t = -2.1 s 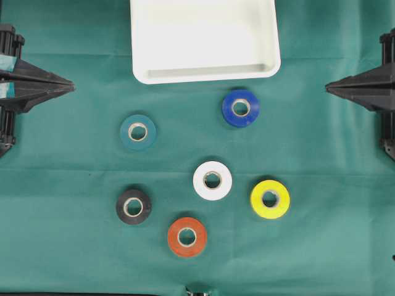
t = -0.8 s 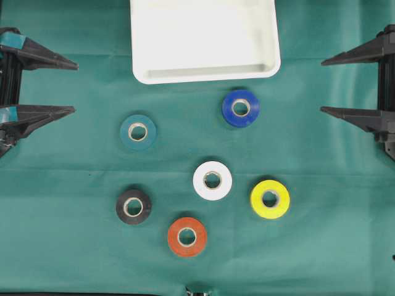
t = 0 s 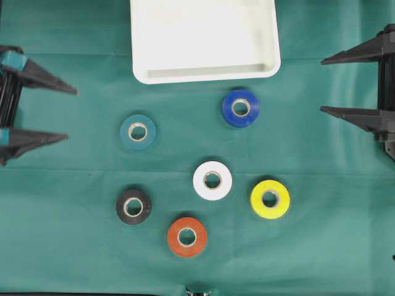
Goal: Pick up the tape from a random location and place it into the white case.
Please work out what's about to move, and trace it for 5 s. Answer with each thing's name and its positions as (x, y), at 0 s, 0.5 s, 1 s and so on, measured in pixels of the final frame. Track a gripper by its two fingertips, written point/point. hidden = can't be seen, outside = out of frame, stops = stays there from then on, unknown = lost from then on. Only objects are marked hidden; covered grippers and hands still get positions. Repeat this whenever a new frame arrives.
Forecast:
robot's left gripper: (80, 90)/(67, 146) (79, 102)/(63, 158) (107, 103)/(92, 160) (186, 117)/(175, 175) (237, 122)/(226, 184) (246, 126)/(238, 184) (242, 131)/(238, 183) (236, 130)/(232, 182) (236, 130)/(232, 182) (226, 139)/(224, 185) (221, 147)/(219, 190)
robot's right gripper: (328, 113)/(326, 59) (328, 113)/(326, 59) (328, 113)/(326, 58) (327, 113)/(325, 59) (326, 113)/(324, 59) (326, 113)/(324, 59) (324, 115)/(322, 61) (323, 115)/(321, 61) (322, 115)/(320, 61) (321, 115)/(320, 62) (319, 116)/(317, 64)

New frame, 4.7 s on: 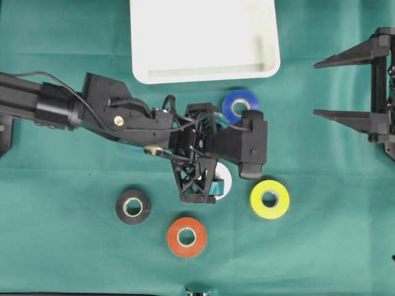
white tape roll: (212, 181) (212, 181) (212, 181) (212, 181) (210, 182) (209, 183) (210, 182) (211, 179) (210, 176) (209, 176) (210, 144)
robot's left gripper: (224, 143)/(222, 188) (217, 149)/(215, 190) (214, 150)/(212, 190) (214, 150)/(212, 190) (211, 165)/(210, 175) (211, 166)/(210, 175) (213, 162)/(213, 172) (215, 155)/(214, 167) (213, 151)/(212, 164) (212, 151)/(211, 164) (214, 148)/(213, 161)

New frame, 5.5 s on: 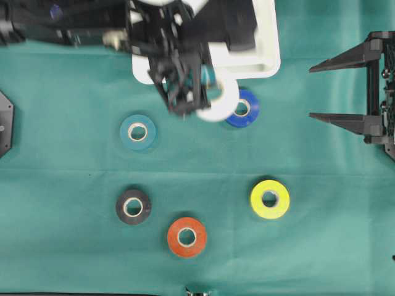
white tape roll: (212, 94) (196, 20) (195, 19) (196, 22) (198, 28) (195, 36) (193, 38) (193, 39) (194, 41) stops
robot's left gripper: (211, 69)/(213, 81) outside/(196, 10) outside/(194, 7) (195, 11)/(199, 20) (196, 14)/(200, 22) (188, 25)/(193, 32) (187, 23)/(192, 31) (181, 12)/(200, 44) (180, 0)/(200, 36) outside/(197, 32) (188, 21)/(203, 66)

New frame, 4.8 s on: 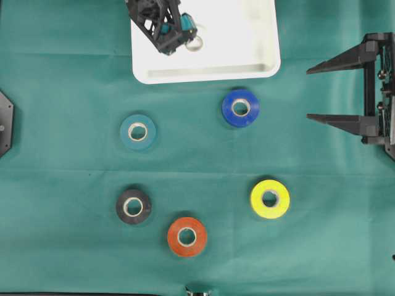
robot's left gripper: outside/(196, 42) (205, 75)/(212, 123) (208, 97)/(211, 147) (178, 87)/(180, 139) (116, 56)/(119, 109) (89, 52)/(92, 104) (82, 54)/(85, 105) stops
robot's right gripper: (313, 119)/(311, 69) (313, 119)/(311, 69) (313, 119)/(311, 69) (313, 120)/(312, 69) (314, 119)/(312, 69) (314, 120)/(312, 70) (314, 120)/(313, 70) (314, 122)/(312, 72) (328, 171)/(314, 120) (336, 188)/(317, 138) (327, 191)/(308, 141)

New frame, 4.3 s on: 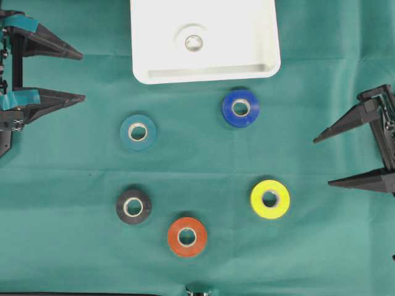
robot's right gripper: (336, 188)/(318, 138) (336, 188)/(317, 138) (307, 197)/(289, 147) (268, 210)/(250, 159) (266, 210)/(249, 159) (270, 208)/(255, 157) (278, 202)/(267, 153) (281, 199)/(271, 151) (281, 199)/(271, 151) (275, 199)/(267, 156) (268, 201)/(261, 162)

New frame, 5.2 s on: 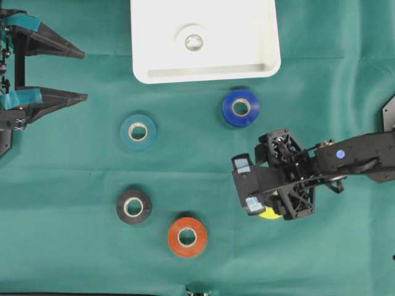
yellow tape roll: (270, 199) (269, 197) (268, 195) (268, 192) (271, 191) (275, 190) (282, 188) (285, 186) (283, 177) (278, 144) (281, 87)
robot's right gripper: (267, 201)/(260, 163) (265, 201)/(257, 164) (264, 200)/(258, 164) (262, 189)/(259, 175) (263, 188)/(260, 174) (270, 185)/(267, 169) (276, 182)/(273, 165) (283, 176)/(280, 158) (280, 169)/(278, 151) (273, 135)/(272, 118) (275, 76)/(277, 58)

